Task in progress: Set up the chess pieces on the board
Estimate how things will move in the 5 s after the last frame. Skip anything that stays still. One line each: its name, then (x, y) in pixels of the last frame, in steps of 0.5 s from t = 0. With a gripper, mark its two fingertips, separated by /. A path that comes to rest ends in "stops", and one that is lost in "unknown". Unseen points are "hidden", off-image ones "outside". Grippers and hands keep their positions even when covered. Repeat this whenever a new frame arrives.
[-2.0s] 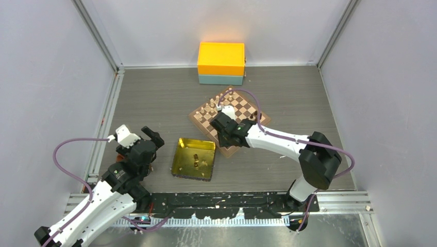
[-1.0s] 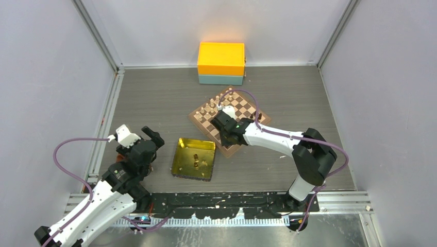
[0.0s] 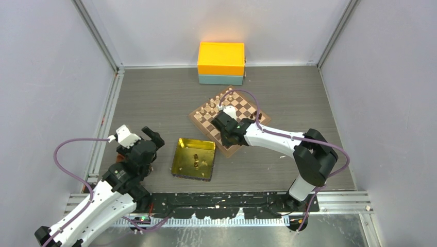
robot's right gripper: (227, 141)/(229, 141) (230, 139)/(233, 139) (234, 136)/(236, 136) (237, 134)/(239, 134) (237, 133)/(239, 133) (236, 133)/(239, 133) (235, 133)/(240, 133) (236, 126)/(241, 126) (249, 120)/(254, 121) stops

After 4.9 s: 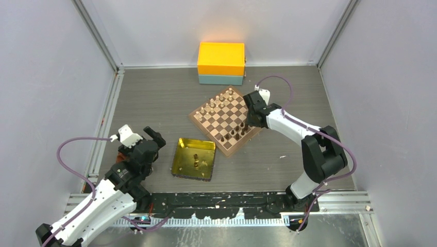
dark chess piece: (251, 124) (251, 124) (251, 124) (251, 124) hidden hidden hidden hidden (227, 145) stops
robot's right gripper: (251, 122)/(256, 123) (250, 122)/(255, 123) (251, 122)/(255, 123) (252, 122)/(254, 122) (253, 117)/(256, 118) (241, 123)/(243, 123) (231, 138)/(233, 138) (227, 141)/(229, 140) stops

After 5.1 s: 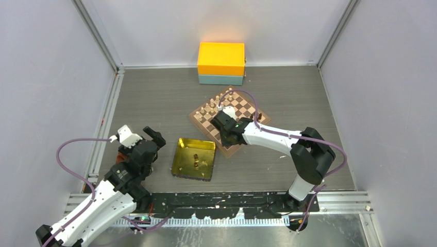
robot's right gripper: (226, 142)/(228, 142) (225, 143)/(229, 142) (225, 142)/(229, 141) (229, 133)/(233, 132) (255, 114)/(259, 114) (260, 115)/(265, 117) (259, 112)/(263, 114) (260, 112)/(263, 113) (260, 113)/(262, 114) (261, 111)/(262, 111) (259, 107)/(261, 108)

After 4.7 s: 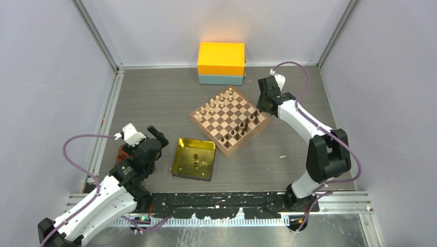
robot's right gripper: (262, 107)/(264, 107) (255, 113)/(256, 114) (254, 121)/(255, 121) (251, 124)/(253, 124) (251, 123)/(253, 124) (251, 122)/(253, 122) (252, 121)/(253, 121) (251, 121)/(254, 121) (251, 120)/(254, 120) (250, 110)/(254, 110) (235, 114)/(239, 114)

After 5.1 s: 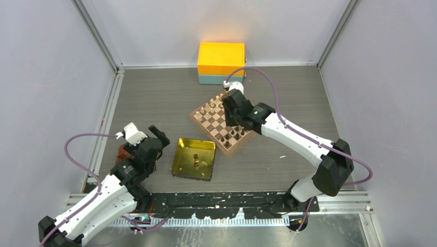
robot's right gripper: (227, 119)/(231, 119) (205, 144)/(209, 142) (198, 154)/(201, 152) (193, 163)/(196, 160) (193, 165)/(196, 163) (192, 165)/(196, 163) (192, 164)/(196, 162) (193, 163)/(196, 160) (193, 164)/(196, 161) (193, 163)/(195, 162) (197, 159)/(199, 158)

